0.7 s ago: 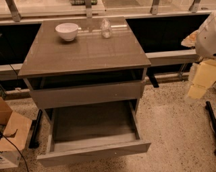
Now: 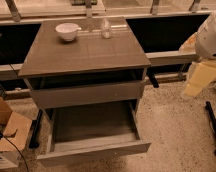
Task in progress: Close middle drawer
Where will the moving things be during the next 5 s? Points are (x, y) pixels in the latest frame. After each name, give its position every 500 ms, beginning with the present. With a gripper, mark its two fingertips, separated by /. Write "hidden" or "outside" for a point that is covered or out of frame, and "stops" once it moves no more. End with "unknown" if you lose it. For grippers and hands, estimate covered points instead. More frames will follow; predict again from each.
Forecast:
robot gripper: (185, 96)/(180, 51) (172, 105)/(168, 80) (159, 113)/(157, 108) (156, 118)/(154, 112) (148, 129)/(145, 123) (138, 140)/(136, 134) (131, 148)/(129, 144) (127, 154)/(125, 150) (126, 155)/(124, 151) (120, 155)/(119, 151) (117, 156)/(116, 153)

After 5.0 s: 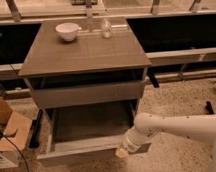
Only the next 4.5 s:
grey wooden drawer: (93, 133) (93, 131) (93, 129) (93, 126) (92, 125) (92, 124) (92, 123) (92, 120) (92, 118) (92, 117)
robot gripper: (117, 156)/(116, 153) (118, 156)/(116, 153) (116, 153)/(115, 150) (117, 150)/(115, 147) (116, 149)/(115, 146) (115, 148)/(113, 146) (112, 145)/(111, 143) (111, 139)/(109, 136) (110, 134)/(108, 131) (109, 130)/(108, 128)

